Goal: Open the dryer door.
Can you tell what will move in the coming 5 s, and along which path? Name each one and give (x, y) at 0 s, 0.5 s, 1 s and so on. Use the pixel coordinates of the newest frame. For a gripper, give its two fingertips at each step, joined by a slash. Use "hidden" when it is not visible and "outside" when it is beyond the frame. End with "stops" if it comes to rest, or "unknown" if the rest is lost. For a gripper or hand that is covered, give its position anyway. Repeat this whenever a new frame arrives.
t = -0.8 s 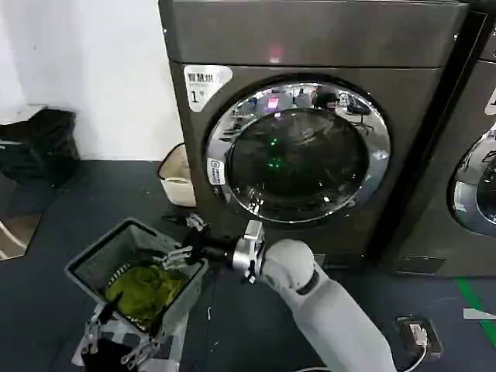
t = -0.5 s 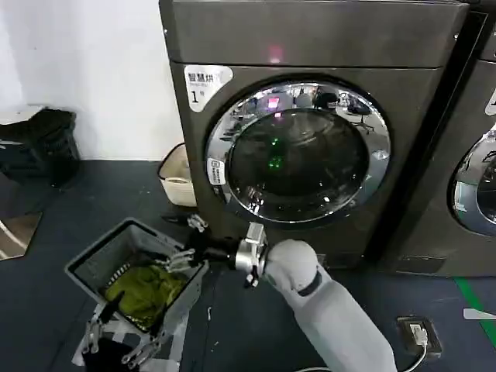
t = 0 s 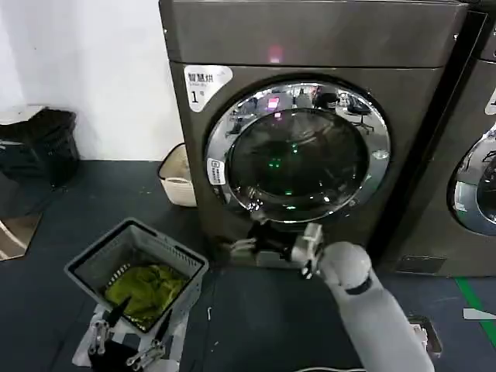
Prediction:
round chrome-rimmed dryer door: (298, 153) (298, 153) (298, 153) (298, 153) (297, 158) (298, 171) (307, 190) (321, 206) (337, 216) (376, 230) (420, 236)
robot's left gripper: (132, 289)/(170, 301) (129, 291)/(167, 301) (130, 291)/(168, 301) (130, 291)/(168, 301) (125, 282)/(158, 291) (119, 256)/(148, 264) (146, 237)/(169, 247) (198, 222)/(218, 238) (244, 226)/(263, 245) (299, 232)/(318, 256) (360, 239)/(381, 269)
robot's right gripper: (222, 215)/(238, 191) (223, 187)/(239, 167) (216, 180)/(231, 163) (204, 181)/(218, 163) (207, 203)/(217, 182) (219, 242)/(220, 214) (264, 283)/(260, 246) (335, 268)/(341, 234) (479, 218)/outside outside outside

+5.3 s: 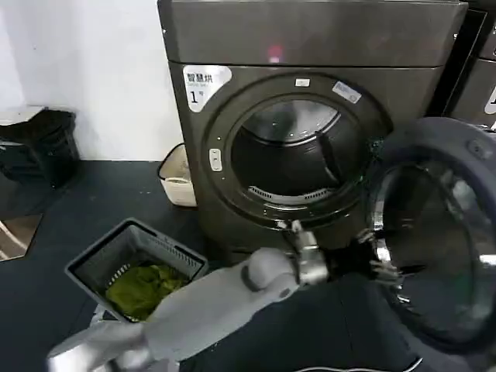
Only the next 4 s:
round chrome-rimmed dryer door: (446, 235) (468, 227) (473, 219) stops
robot's left gripper: (402, 228)/(426, 261) (444, 215)/(473, 248) (404, 182)/(434, 204) (375, 152)/(408, 175) (280, 180)/(304, 203) (200, 229)/(217, 255) (138, 250)/(151, 275) (116, 257)/(128, 283) (105, 261)/(116, 288)

